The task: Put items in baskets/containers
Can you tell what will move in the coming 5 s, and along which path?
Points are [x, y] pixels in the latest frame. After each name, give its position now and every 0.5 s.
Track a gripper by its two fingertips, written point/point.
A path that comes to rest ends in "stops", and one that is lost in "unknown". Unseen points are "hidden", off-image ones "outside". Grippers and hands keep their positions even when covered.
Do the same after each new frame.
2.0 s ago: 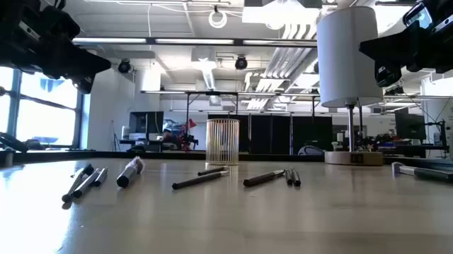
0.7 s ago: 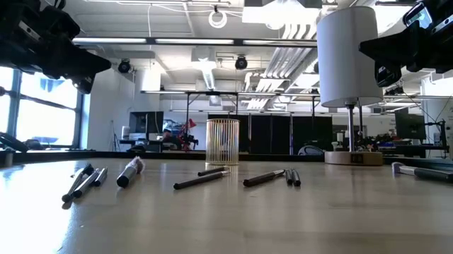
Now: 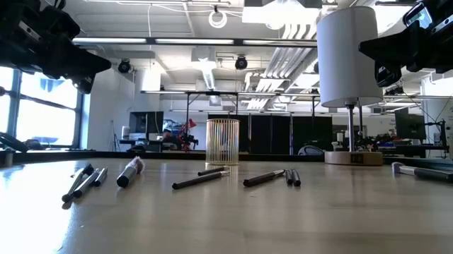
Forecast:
large fluffy makeup brush: [130, 172] [130, 172] [130, 172] [130, 172] [130, 172] [130, 172] [132, 172] [137, 171] [188, 94] [249, 31] [251, 50]
robot's left gripper: [109, 68]/[109, 68] [116, 67]/[116, 67] [148, 62]/[148, 62] [167, 70]/[167, 70] [137, 116]/[145, 116] [140, 139]/[162, 139] [123, 169]/[146, 173] [144, 178]/[146, 178] [206, 77]/[206, 77] [271, 1]/[271, 1] [261, 30]/[261, 30]

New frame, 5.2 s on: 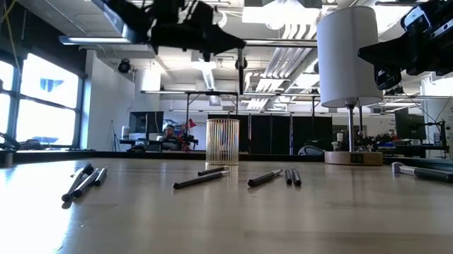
large fluffy makeup brush: [241, 68] [224, 103] [223, 132] [225, 135] stops
thick black and silver makeup brush: [423, 172] [423, 172] [423, 172] [423, 172] [423, 172] [423, 172] [423, 172] [423, 172] [423, 172] [301, 116] [241, 82]
robot's left gripper: [244, 44]/[244, 44] [229, 79]/[229, 79] [229, 87]/[231, 84] [239, 37]/[244, 30] [226, 29]/[226, 28] [160, 54]/[160, 54] [123, 39]/[123, 39] [118, 42]/[118, 42] [120, 44]/[120, 44] [125, 48]/[125, 48] [129, 70]/[133, 63]
robot's right gripper: [359, 52]/[359, 53] [360, 52]/[359, 53] [359, 52]/[359, 53] [359, 53]/[359, 53] [359, 53]/[359, 53] [337, 29]/[337, 29] [356, 85]/[356, 85] [395, 152]/[410, 151] [406, 180]/[418, 180] [286, 98]/[286, 98] [231, 33]/[231, 33]

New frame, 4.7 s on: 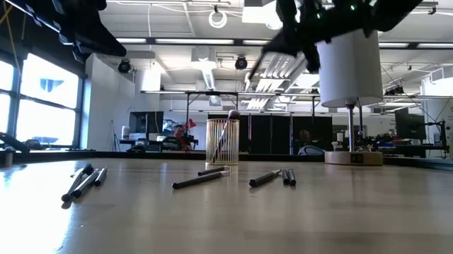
thick black and silver makeup brush: [257, 65] [230, 93] [219, 123] [222, 137] stops
thin black makeup brush: [101, 176] [101, 176] [101, 176] [101, 176] [101, 176] [101, 176] [109, 176] [125, 166] [177, 133] [210, 99] [225, 90]
robot's left gripper: [127, 53]/[127, 51] [129, 80]/[135, 71] [128, 84]/[134, 75] [132, 88]/[141, 77] [94, 137]/[119, 131] [87, 176]/[115, 172] [92, 179]/[97, 179] [113, 165]/[113, 165] [183, 108]/[183, 108] [211, 71]/[211, 71] [234, 62]/[234, 62]
robot's right gripper: [262, 47]/[262, 47] [216, 55]/[216, 55] [214, 93]/[217, 93] [253, 77]/[257, 79] [320, 93]/[322, 96] [338, 95]/[338, 98] [339, 95]/[338, 98] [340, 94]/[339, 97] [340, 95]/[340, 98] [338, 96]/[338, 99] [329, 90]/[331, 94]

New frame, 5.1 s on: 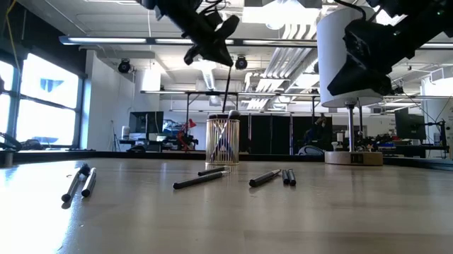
thin black makeup brush: [227, 89] [226, 108] [221, 133] stops
robot's left gripper: [233, 65]/[233, 65] [232, 84]/[232, 84] [230, 89]/[235, 85] [228, 52]/[229, 52] [173, 95]/[173, 95] [121, 69]/[121, 69] [101, 66]/[101, 66] [90, 76]/[90, 76] stops
robot's right gripper: [328, 90]/[330, 94] [327, 90]/[331, 94] [328, 90]/[330, 94] [329, 81]/[330, 86] [317, 71]/[317, 71] [291, 109]/[291, 109] [281, 154]/[290, 153] [281, 177]/[291, 177] [281, 178]/[291, 178] [284, 180]/[294, 180] [285, 180]/[295, 180]

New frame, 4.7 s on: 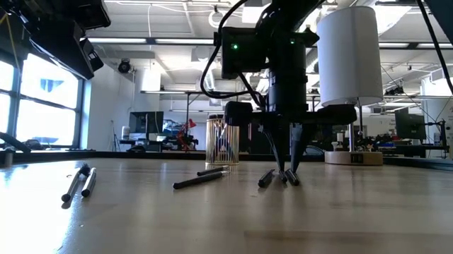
thin black makeup brush: [292, 177] [299, 180] [306, 184] [312, 187] [312, 187] [313, 187] [323, 136] [288, 89] [246, 91] [229, 115] [224, 135]
robot's left gripper: [91, 75]/[91, 75] [91, 75]/[91, 75] [91, 75]/[91, 75] [90, 75]/[90, 75] [90, 75]/[90, 75] [90, 75]/[90, 75] [91, 74]/[91, 74] [128, 64]/[128, 64] [139, 71]/[142, 68] [139, 98]/[151, 86] [137, 104]/[153, 94]
robot's right gripper: [285, 180]/[295, 180] [286, 173]/[297, 174] [291, 173]/[302, 174] [287, 174]/[299, 174] [287, 173]/[299, 175] [292, 185]/[299, 186] [305, 122]/[305, 122] [272, 89]/[272, 89] [241, 41]/[241, 41] [228, 97]/[228, 97] [244, 81]/[245, 83]

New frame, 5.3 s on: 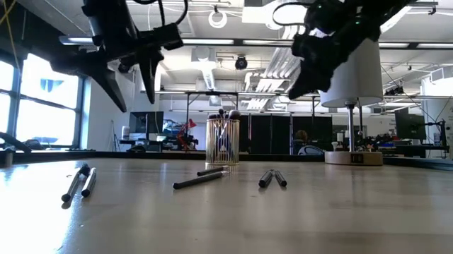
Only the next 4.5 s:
slim makeup brush with dark bristles: [75, 183] [75, 183] [72, 183] [51, 186] [134, 98] [253, 61] [244, 63] [215, 90] [218, 108] [220, 125]
fine-tipped makeup brush: [89, 182] [89, 182] [95, 184] [122, 184] [148, 184] [167, 184] stops
robot's left gripper: [125, 111]/[151, 103] [54, 146]/[96, 145] [40, 182]/[86, 181] [62, 189]/[66, 189] [143, 95]/[144, 94] [279, 43]/[279, 42] [255, 42]/[256, 41] [220, 72]/[220, 72] [222, 98]/[223, 95] [233, 62]/[234, 54]
robot's right gripper: [287, 97]/[288, 98] [320, 117]/[320, 117] [326, 116]/[326, 116] [326, 115]/[326, 115] [326, 115]/[326, 115] [318, 109]/[318, 109] [295, 96]/[295, 96] [288, 87]/[288, 88] stops

